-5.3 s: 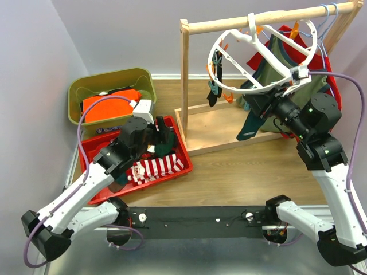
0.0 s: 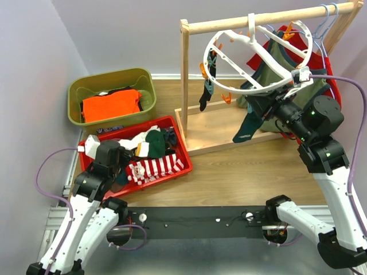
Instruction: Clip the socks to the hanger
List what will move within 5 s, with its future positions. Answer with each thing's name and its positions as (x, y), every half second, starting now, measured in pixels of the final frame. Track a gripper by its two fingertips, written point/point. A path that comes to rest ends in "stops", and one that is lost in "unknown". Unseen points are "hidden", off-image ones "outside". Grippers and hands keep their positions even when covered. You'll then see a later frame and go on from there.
green sock with white and yellow cuff: (153, 145) (154, 144) (155, 144) (156, 143) (157, 143) (158, 142) (160, 142) (161, 141) (162, 141) stops
robot's left gripper: (126, 158)/(131, 151) (126, 158)/(131, 151) (135, 162)/(140, 156) (139, 133)/(139, 133) (129, 151)/(136, 143) (142, 139)/(151, 132) (143, 147)/(152, 139) (146, 145)/(153, 138) (151, 132)/(158, 127) (144, 146)/(154, 139) (152, 142)/(157, 138)

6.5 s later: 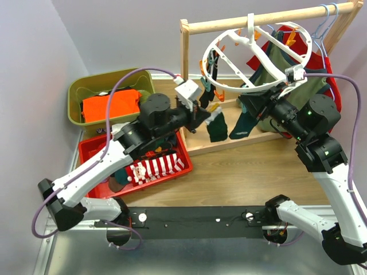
green sock with white and yellow cuff: (216, 124) (227, 125) (231, 127) (231, 129) (231, 129) (231, 130) (232, 131) (232, 128) (231, 127) (228, 126) (226, 120)
dark teal sock: (244, 121) (247, 122) (247, 122) (248, 124) (246, 124) (247, 125) (249, 126) (249, 126) (248, 125) (247, 125) (245, 121)
black sock: (209, 82) (210, 81) (211, 80) (211, 80) (212, 80) (212, 80) (212, 80) (211, 80) (211, 80) (207, 77) (203, 74)
teal clip: (244, 104) (242, 103) (240, 104) (240, 104) (239, 105) (238, 105) (238, 105) (237, 104) (237, 104) (237, 103) (236, 100)
robot's left gripper: (211, 113)/(211, 113) (231, 116)/(231, 116) (236, 116)/(236, 116) (236, 119)/(236, 119) (228, 119)/(228, 119) (230, 122)/(230, 122) (232, 117)/(232, 117) (231, 115)/(231, 115) (232, 112)/(232, 112) (233, 111)/(233, 111) (222, 105)/(225, 116)
robot's right gripper: (240, 95)/(243, 94) (237, 96)/(240, 94) (236, 96)/(239, 94) (236, 97)/(238, 95) (235, 97)/(238, 95) (234, 98)/(236, 95) (233, 98)/(235, 96) (232, 99)/(235, 96) (232, 99)/(234, 97) (227, 108)/(236, 97) (230, 113)/(243, 100)

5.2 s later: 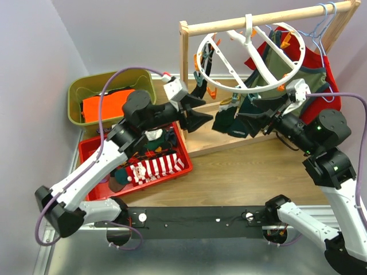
green sock with white and yellow cuff: (225, 116) (222, 119) (222, 118) (222, 117) (224, 119) (225, 117) (229, 117) (236, 117) (237, 117) (242, 117) (245, 118)
white round clip hanger: (251, 57) (252, 57) (252, 57) (252, 57) (249, 55) (243, 57) stops
dark teal sock: (244, 118) (241, 122) (241, 121) (240, 123) (241, 122) (243, 121) (252, 117) (253, 115) (250, 116) (254, 114) (256, 115)
black sock: (202, 74) (206, 74) (206, 74) (207, 73) (203, 74) (198, 75) (196, 76) (196, 76) (195, 77) (196, 78) (196, 81)
teal clip: (235, 98) (232, 98) (232, 98) (232, 98) (235, 99) (241, 94) (241, 93) (243, 93) (244, 93) (247, 93) (250, 93)
orange clip: (212, 93) (212, 92) (210, 91) (212, 91) (214, 93) (222, 89) (228, 90) (228, 90) (230, 89) (232, 89) (233, 92)
robot's left gripper: (206, 102)/(213, 115) (202, 98)/(211, 109) (207, 86)/(216, 98) (217, 86)/(221, 94) (217, 94)/(218, 96) (227, 87)/(229, 90) (229, 90)/(231, 93) (228, 91)/(230, 93) (231, 91)/(233, 93) (233, 93)/(235, 95) (236, 94)/(238, 97)
robot's right gripper: (237, 113)/(252, 100) (243, 115)/(259, 102) (244, 116)/(260, 103) (244, 117)/(260, 104) (240, 114)/(255, 101) (228, 103)/(240, 92) (231, 98)/(242, 90) (239, 95)/(252, 87) (227, 97)/(237, 92) (232, 91)/(241, 89) (235, 88)/(239, 87)

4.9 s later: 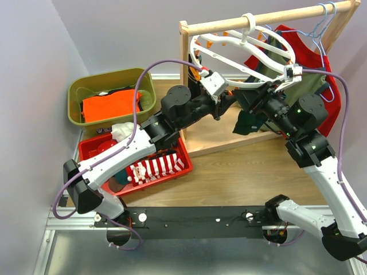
black sock: (195, 81) (198, 80) (192, 82) (196, 83) (195, 86) (198, 86) (196, 88) (199, 88) (199, 90) stops
teal clip: (249, 93) (250, 94) (251, 93) (252, 94) (254, 94) (256, 94) stops
orange clip: (233, 91) (232, 94) (233, 93) (233, 93) (236, 93) (239, 93) (238, 96) (237, 100) stops
robot's left gripper: (236, 94)/(238, 97) (231, 98)/(235, 103) (231, 92)/(236, 98) (234, 95)/(235, 97) (235, 96)/(236, 98) (238, 99)/(239, 100) (238, 98)/(241, 102) (210, 111)/(220, 120) (160, 126)/(170, 128) (163, 136)/(170, 138) (161, 136)/(166, 138)
robot's right gripper: (234, 89)/(240, 88) (237, 87)/(237, 87) (237, 87)/(237, 87) (239, 89)/(243, 88) (235, 93)/(247, 89) (232, 94)/(242, 91) (237, 92)/(239, 92) (238, 92)/(240, 91) (239, 92)/(241, 92) stops

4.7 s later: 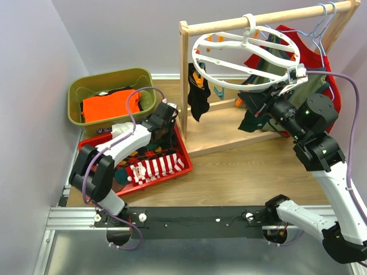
robot's left gripper: (162, 136)/(168, 138) (161, 135)/(165, 136) (160, 132)/(160, 132) (154, 138)/(154, 138) (156, 159)/(158, 159) (155, 135)/(164, 137) (161, 140)/(170, 143) (164, 143)/(169, 146) (156, 136)/(156, 136) (143, 114)/(143, 114) (121, 99)/(121, 99)

